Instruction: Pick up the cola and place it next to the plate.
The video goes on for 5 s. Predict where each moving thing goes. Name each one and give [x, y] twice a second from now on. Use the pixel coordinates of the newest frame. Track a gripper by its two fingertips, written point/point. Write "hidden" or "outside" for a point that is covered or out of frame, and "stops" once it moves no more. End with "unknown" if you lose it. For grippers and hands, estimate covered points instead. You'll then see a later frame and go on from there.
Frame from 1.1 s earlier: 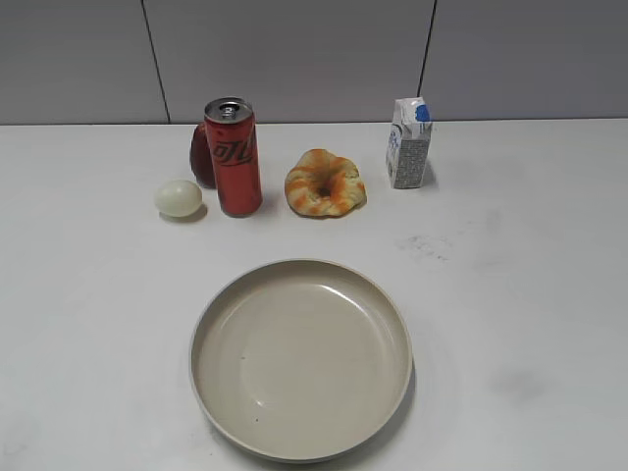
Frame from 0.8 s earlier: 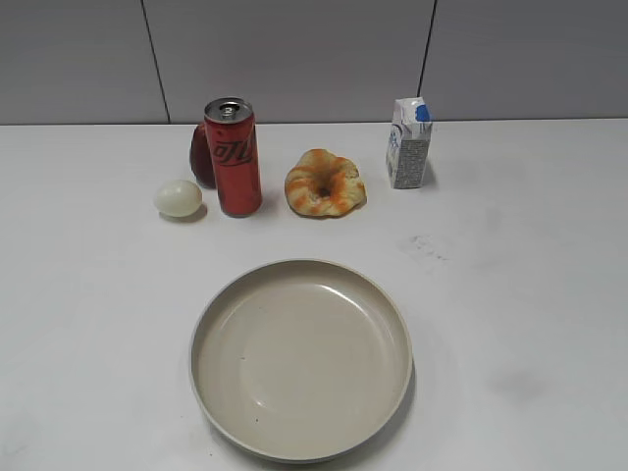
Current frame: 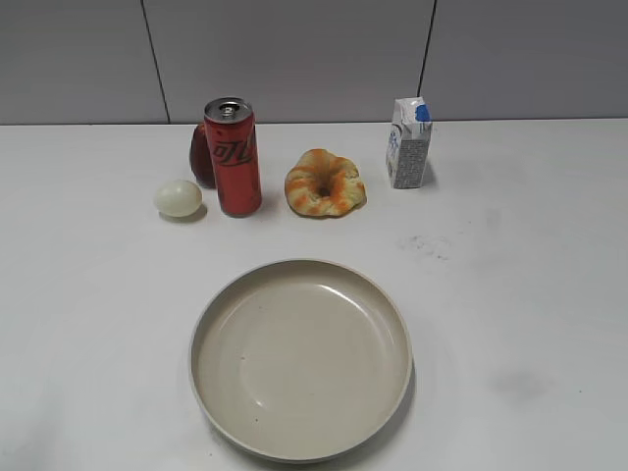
red cola can: [234, 157] [234, 157] [234, 157] [234, 157] [234, 157] [293, 190] [371, 233] [449, 276] [453, 287] stops
robot's left gripper: outside [31, 49]/[88, 54] [205, 59]/[255, 68] [233, 105]/[280, 117] [243, 138]/[276, 147] [249, 86]/[285, 94] [433, 127]/[484, 149] [478, 267]/[526, 306] [473, 276]/[531, 324] [385, 64]/[448, 99] [10, 2]/[67, 9]

